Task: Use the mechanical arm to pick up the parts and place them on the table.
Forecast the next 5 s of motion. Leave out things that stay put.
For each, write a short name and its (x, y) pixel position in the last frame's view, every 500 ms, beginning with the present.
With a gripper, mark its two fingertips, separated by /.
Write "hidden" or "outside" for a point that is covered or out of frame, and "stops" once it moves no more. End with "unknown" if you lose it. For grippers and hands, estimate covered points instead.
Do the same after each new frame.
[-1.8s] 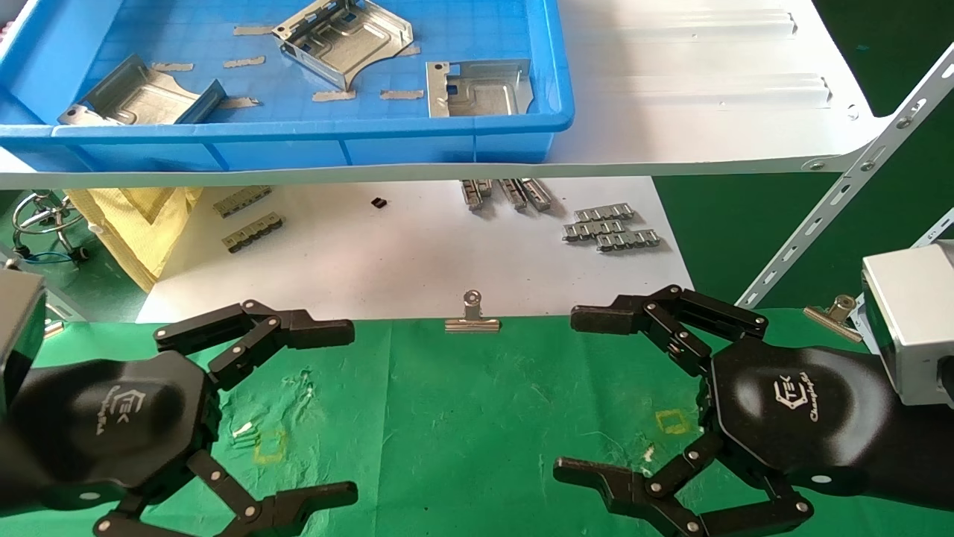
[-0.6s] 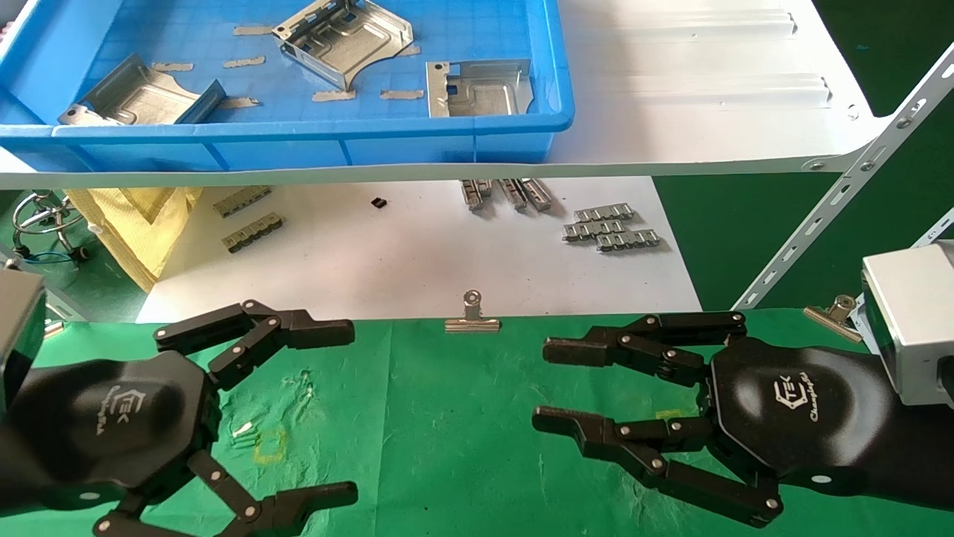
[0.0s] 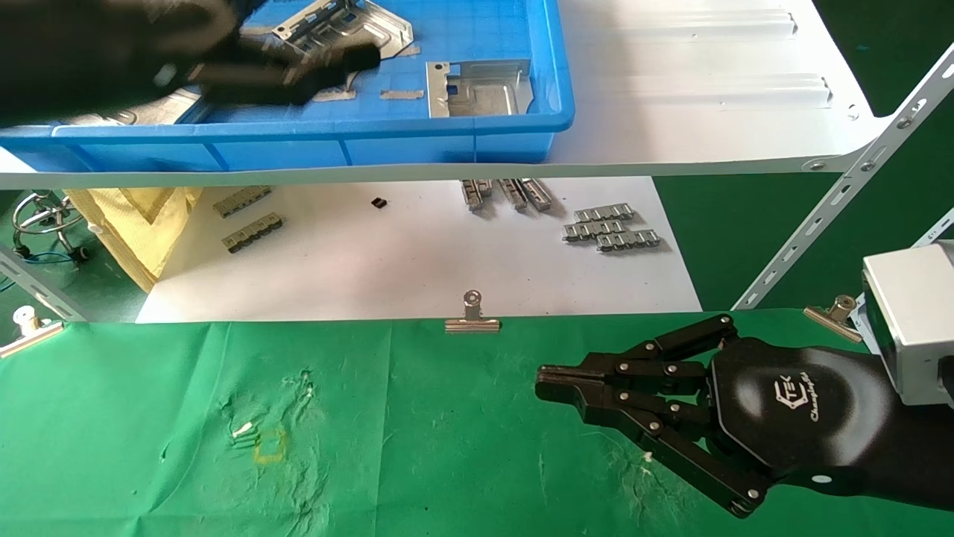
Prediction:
stamped metal bracket: (344, 39) (344, 39) (344, 39) (346, 40) (352, 44) (377, 58) (391, 110) (332, 283) (278, 421) (272, 444) (269, 444)
left gripper: (355, 0)/(379, 55) (343, 2)/(355, 21) (353, 7)/(364, 40) (350, 6)/(351, 28) (352, 5)/(347, 19) (376, 8)/(376, 22) (400, 44)/(406, 58) (351, 215)/(353, 233) (298, 361)/(293, 384) (296, 389)/(292, 410) (293, 354)/(294, 386)
right gripper: (538, 374)/(537, 388) (538, 374)/(537, 388) (538, 374)/(537, 388) (538, 374)/(537, 388) (538, 374)/(537, 388) (538, 374)/(537, 388) (538, 374)/(537, 388) (538, 374)/(537, 388) (538, 374)/(537, 388) (538, 372)/(536, 389) (543, 355)/(535, 411)

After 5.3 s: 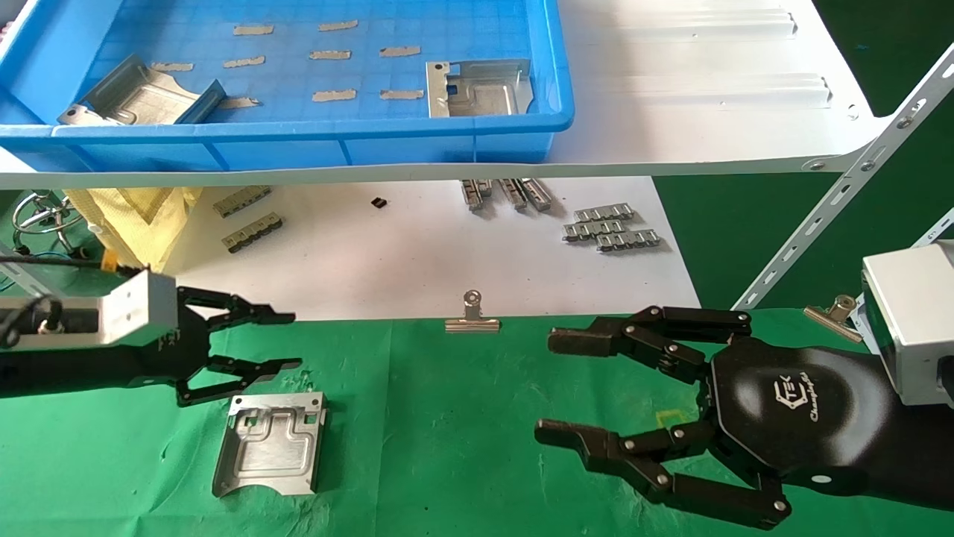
left gripper: (295, 316)/(301, 362) (294, 293)/(311, 364) (291, 288)/(311, 368) (289, 288)/(309, 371) (289, 288)/(309, 371) (289, 288)/(309, 371) (298, 288)/(317, 377) (313, 287)/(330, 386) (328, 286)/(343, 395) (340, 305)/(350, 436) (350, 328)/(356, 485)
right gripper: (549, 340)/(535, 431) (565, 323)/(549, 458) (569, 318)/(553, 466) stops

